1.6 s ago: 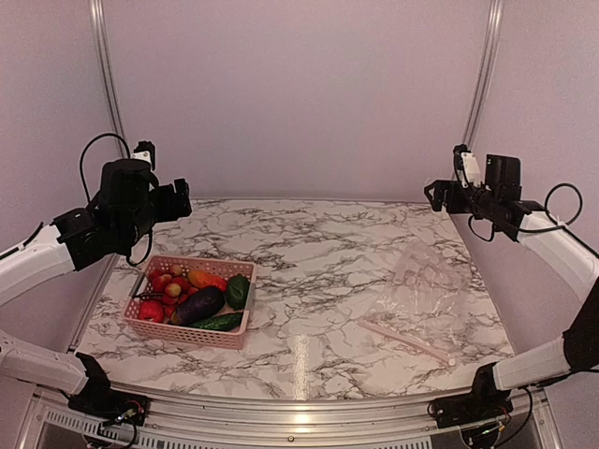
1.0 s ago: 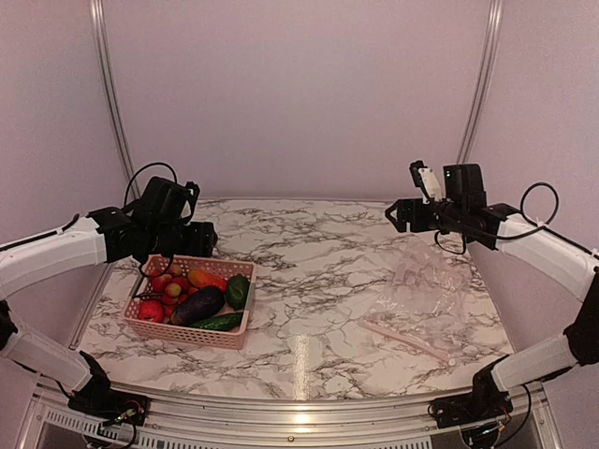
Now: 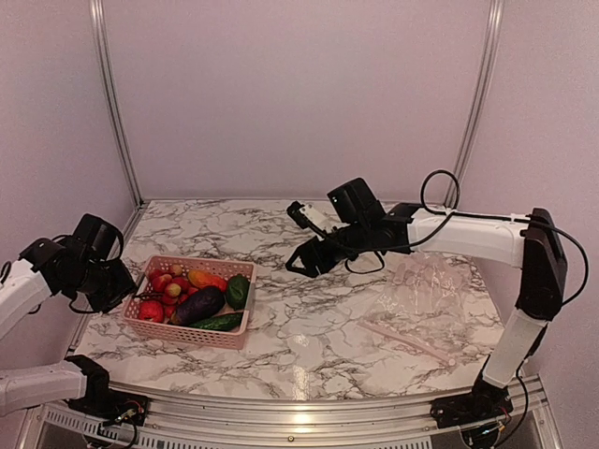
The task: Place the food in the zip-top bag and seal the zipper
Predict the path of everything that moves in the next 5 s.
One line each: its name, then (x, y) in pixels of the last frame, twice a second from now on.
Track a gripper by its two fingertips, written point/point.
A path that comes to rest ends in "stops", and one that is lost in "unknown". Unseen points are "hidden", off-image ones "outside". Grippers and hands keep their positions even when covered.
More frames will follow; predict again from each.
pink plastic basket: (192, 301) (200, 302) (219, 303) (241, 295) (247, 283) stops
clear zip-top bag: (420, 301) (420, 301) (420, 301) (420, 301) (420, 301) (420, 301) (420, 301) (420, 301) (422, 301) (425, 301) (405, 285)
purple eggplant: (198, 306) (203, 308) (217, 310) (235, 302) (241, 291) stops
green bell pepper: (237, 291) (245, 297) (257, 312) (269, 319) (272, 309) stops
green cucumber: (216, 323) (216, 328) (216, 330) (219, 319) (224, 305) stops
orange-red mango: (208, 281) (217, 283) (240, 291) (266, 291) (272, 283) stops
bunch of red-yellow lychees: (171, 292) (180, 288) (207, 281) (241, 269) (249, 260) stops
round red fruit: (151, 311) (157, 308) (179, 294) (210, 270) (220, 259) stops
robot's left gripper: (121, 300)/(136, 288) (133, 330)/(143, 319) (160, 302)/(162, 300) (200, 251)/(212, 247) (187, 235)/(222, 228) (188, 259)/(222, 250) (160, 283)/(195, 270) (160, 272)/(195, 260) (164, 263)/(198, 250) (160, 261)/(193, 247) (163, 250)/(195, 236)
robot's right gripper: (288, 267)/(303, 256) (286, 273)/(300, 262) (287, 272)/(301, 261) (283, 270)/(297, 260) (300, 276)/(317, 267) (341, 310)/(356, 298) (367, 318)/(379, 309) (394, 332)/(402, 324) (400, 340)/(408, 332) (407, 340)/(412, 335) (377, 296)/(377, 296)

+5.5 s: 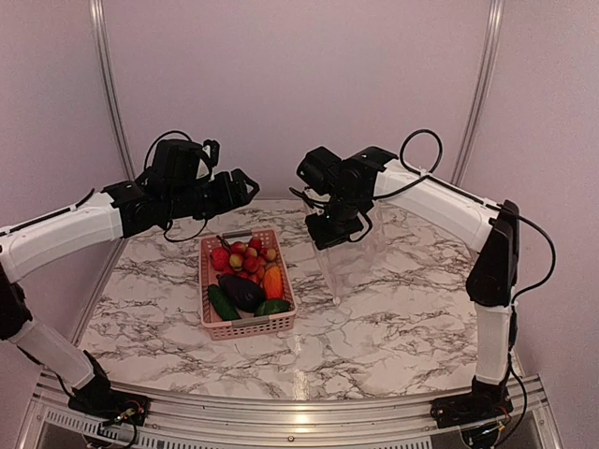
clear zip-top bag: (346, 245) (343, 235) (342, 229) (340, 226) (337, 214) (339, 214) (349, 206) (379, 201) (382, 214) (373, 224) (372, 226)
robot's left gripper: (233, 199)/(258, 189) (296, 220)/(317, 219) (308, 232)/(318, 231) (324, 213)/(324, 213) (324, 210)/(324, 210) (302, 218)/(304, 217) (296, 208)/(322, 204) (228, 235)/(263, 231) (210, 281)/(239, 271) (229, 291)/(256, 281) (235, 290)/(261, 279)
robot's right gripper: (326, 243)/(326, 243) (319, 230)/(319, 230) (324, 224)/(324, 224) (322, 228)/(337, 227) (343, 205)/(344, 205) (369, 191)/(369, 190) (364, 194)/(364, 194) (399, 180)/(400, 180) (372, 213)/(372, 213) (367, 220)/(367, 220) (367, 220)/(367, 220)

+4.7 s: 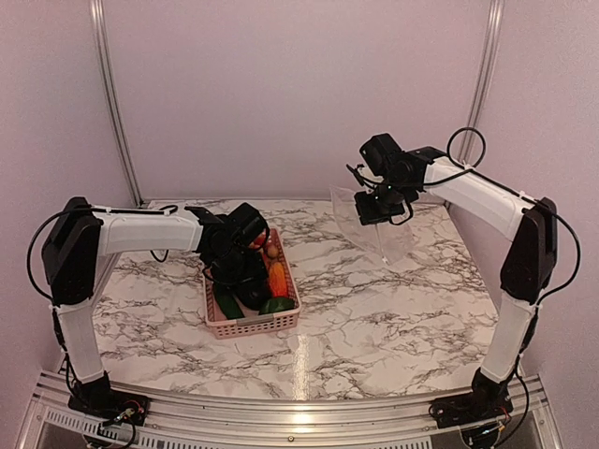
clear zip-top bag: (373, 225) (372, 226) (371, 226) (356, 222) (345, 225) (342, 225) (347, 230) (360, 223) (336, 209) (331, 209) (321, 209)
purple eggplant: (249, 290) (248, 289) (246, 275) (246, 239) (290, 179) (307, 185) (304, 190) (307, 193) (322, 211) (337, 249) (325, 250)
robot's left gripper: (234, 291)/(262, 280) (234, 293)/(262, 281) (232, 282)/(258, 271) (226, 244)/(253, 234) (273, 183)/(295, 171) (292, 192)/(316, 183) (289, 194)/(313, 183) (293, 200)/(319, 192) (290, 176)/(324, 168) (269, 168)/(298, 158) (282, 189)/(308, 179)
robot's right gripper: (366, 219)/(366, 219) (365, 220)/(365, 220) (364, 221)/(364, 221) (352, 214)/(352, 214) (334, 219)/(334, 219) (327, 213)/(327, 213) (326, 204)/(326, 204) (324, 195)/(324, 195) (332, 189)/(333, 189) (331, 186)/(331, 186) (322, 187)/(322, 187)

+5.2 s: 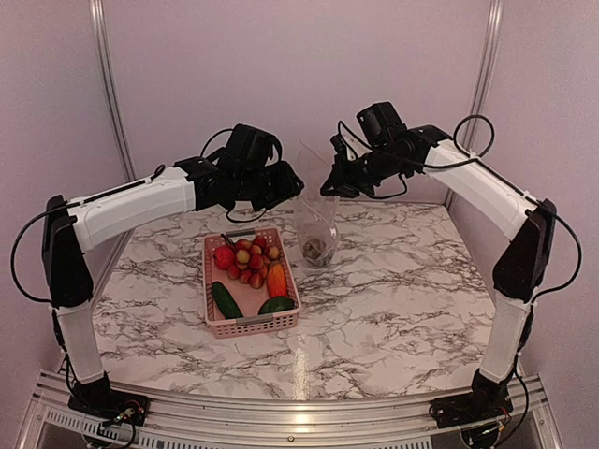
clear zip-top bag: (316, 209) (315, 211) (357, 187) (380, 209) (373, 240) (370, 242) (368, 243) stops
purple eggplant: (318, 250) (316, 251) (338, 231) (389, 244) (396, 271) stops
green bell pepper: (277, 307) (277, 307) (277, 307) (277, 307) (277, 307) (277, 307) (277, 307) (277, 307) (273, 309) (268, 307) (274, 280)
robot's left gripper: (288, 193)/(302, 186) (299, 200)/(304, 196) (284, 183)/(307, 171) (255, 206)/(281, 198) (243, 233)/(268, 229) (235, 266)/(260, 264) (253, 285)/(274, 293) (268, 292)/(286, 304) (272, 301)/(290, 314) (270, 301)/(284, 312) (275, 270)/(290, 279)
robot's right gripper: (322, 192)/(323, 192) (328, 190)/(331, 191) (388, 161)/(388, 161) (358, 204)/(359, 204) (349, 216)/(350, 216) (344, 218)/(345, 218) (342, 220)/(343, 220) stops

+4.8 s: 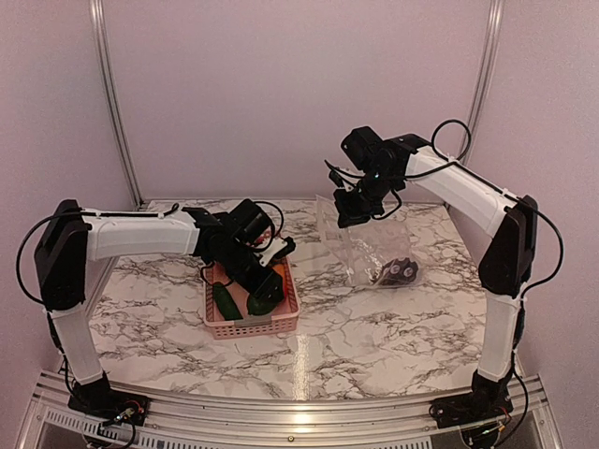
clear zip-top bag: (367, 244) (360, 237) (354, 234) (347, 230) (342, 227) (336, 223) (334, 222) (330, 220) (329, 220) (329, 209) (345, 200)
purple eggplant: (395, 272) (385, 268) (376, 266) (367, 264) (360, 263) (352, 261) (349, 262) (347, 262) (346, 261) (337, 255) (353, 247)
green bell pepper: (264, 300) (295, 240) (312, 190) (306, 184) (303, 180) (304, 176) (308, 190) (338, 240) (341, 239) (330, 233) (347, 224)
robot's left gripper: (267, 288)/(282, 299) (294, 226)/(312, 231) (306, 182)/(324, 179) (297, 168)/(315, 161) (290, 173)/(308, 164) (290, 168)/(308, 159) (288, 175)/(311, 163) (275, 151)/(305, 138) (270, 196)/(291, 189) (299, 200)/(299, 200) (305, 182)/(313, 178)
robot's right gripper: (340, 226)/(340, 226) (335, 214)/(335, 214) (329, 212)/(329, 212) (323, 204)/(323, 204) (323, 194)/(323, 194) (319, 188)/(319, 188) (321, 183)/(321, 183) (323, 185)/(323, 185) (320, 190)/(320, 190) (322, 190)/(322, 190) (352, 184)/(352, 184)

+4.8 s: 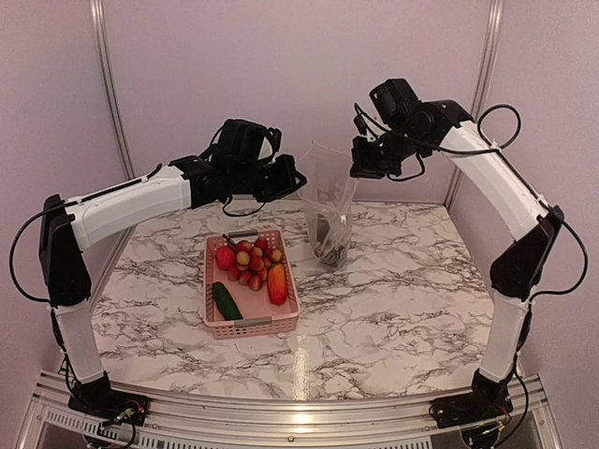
clear zip-top bag: (328, 203) (364, 197) (372, 214) (361, 231) (360, 233) (357, 236) stops
purple eggplant: (331, 252) (377, 242) (396, 250) (388, 262) stops
green bell pepper: (324, 229) (374, 219) (389, 229) (378, 242) stops
robot's left gripper: (305, 182)/(305, 182) (289, 175)/(319, 162) (262, 179)/(294, 167) (228, 185)/(269, 188) (190, 202)/(231, 197) (203, 259)/(224, 251) (217, 292)/(238, 285) (229, 266)/(249, 258) (216, 236)/(230, 229) (217, 238)/(226, 233) (222, 241)/(230, 237)
robot's right gripper: (351, 174)/(351, 174) (385, 166)/(385, 166) (359, 185)/(359, 185) (343, 204)/(343, 204) (341, 201)/(342, 201) (341, 203)/(341, 203) (340, 214)/(340, 214) stops

